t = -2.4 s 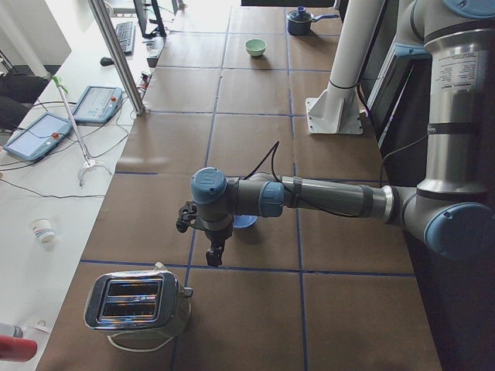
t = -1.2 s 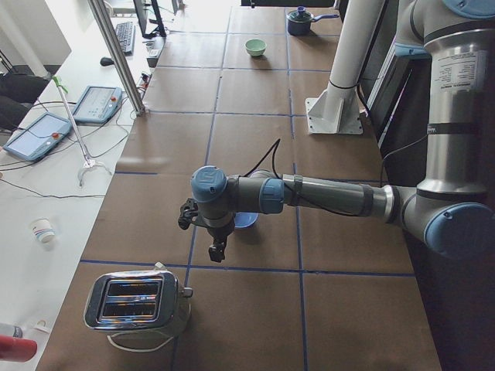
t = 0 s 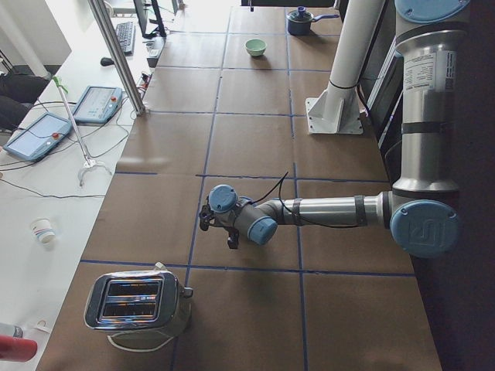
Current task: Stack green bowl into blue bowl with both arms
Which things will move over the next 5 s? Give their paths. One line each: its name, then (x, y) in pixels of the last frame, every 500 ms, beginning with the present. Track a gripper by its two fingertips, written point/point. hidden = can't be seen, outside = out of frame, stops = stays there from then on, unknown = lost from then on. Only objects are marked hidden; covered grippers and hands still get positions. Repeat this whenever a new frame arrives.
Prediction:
blue bowl: (243, 217) (243, 217) (237, 165) (237, 131) (243, 120) (248, 109) stops
robot's left gripper: (237, 243)/(239, 221) (241, 236)/(242, 221) (232, 191)/(232, 190) (239, 128)/(239, 127) (250, 120)/(250, 120) (251, 120)/(251, 119) (249, 119)/(249, 111) (244, 116)/(243, 102) (240, 116)/(239, 101) stops
robot's right gripper: (252, 14)/(251, 8) (253, 14)/(251, 9) (253, 15)/(251, 10) (253, 15)/(251, 10) (252, 15)/(251, 10) (252, 15)/(250, 10) (251, 15)/(250, 11) (251, 21)/(248, 17) (250, 37)/(249, 33) (252, 45)/(252, 41) (254, 47)/(254, 44)

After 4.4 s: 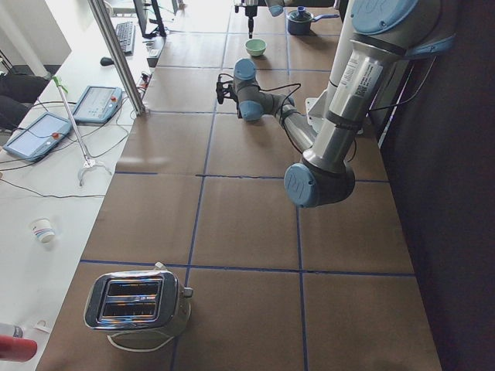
green bowl: (256, 48) (256, 48) (256, 48) hidden hidden hidden hidden hidden (250, 105) stops
robot's left gripper: (239, 117)/(238, 103) (239, 118)/(238, 103) (239, 118)/(238, 103) (236, 111)/(235, 96) (231, 106)/(230, 90) (231, 105)/(230, 89) (232, 104)/(231, 88) (232, 104)/(231, 88) (232, 104)/(231, 88) (231, 109)/(230, 92) (225, 143)/(226, 127)
robot's right gripper: (252, 45)/(252, 41) (254, 47)/(254, 43) (255, 46)/(255, 46) (248, 47)/(248, 47) (246, 75)/(246, 75) (250, 92)/(250, 91) (252, 96)/(252, 96) (251, 98)/(251, 97) (249, 99)/(251, 97) (242, 81)/(247, 79) (237, 45)/(239, 42)

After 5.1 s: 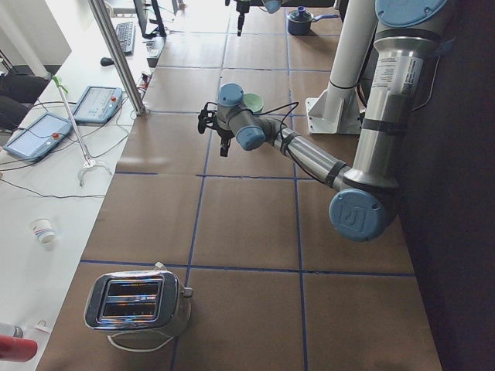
robot's left gripper: (224, 154)/(227, 138) (219, 202)/(226, 185) (216, 242)/(224, 221) (217, 252)/(224, 227) (220, 251)/(227, 225) (225, 253)/(230, 226) (232, 260)/(236, 233) (235, 264)/(239, 236) (232, 261)/(237, 234) (229, 259)/(234, 232) (229, 259)/(233, 232)
robot's right gripper: (238, 39)/(240, 35) (248, 15)/(246, 9) (254, 8)/(252, 2) (254, 9)/(252, 3) (254, 9)/(252, 4) (253, 9)/(251, 4) (254, 9)/(251, 4) (254, 9)/(251, 4) (253, 9)/(251, 4) (252, 9)/(250, 3) (249, 8)/(247, 2)

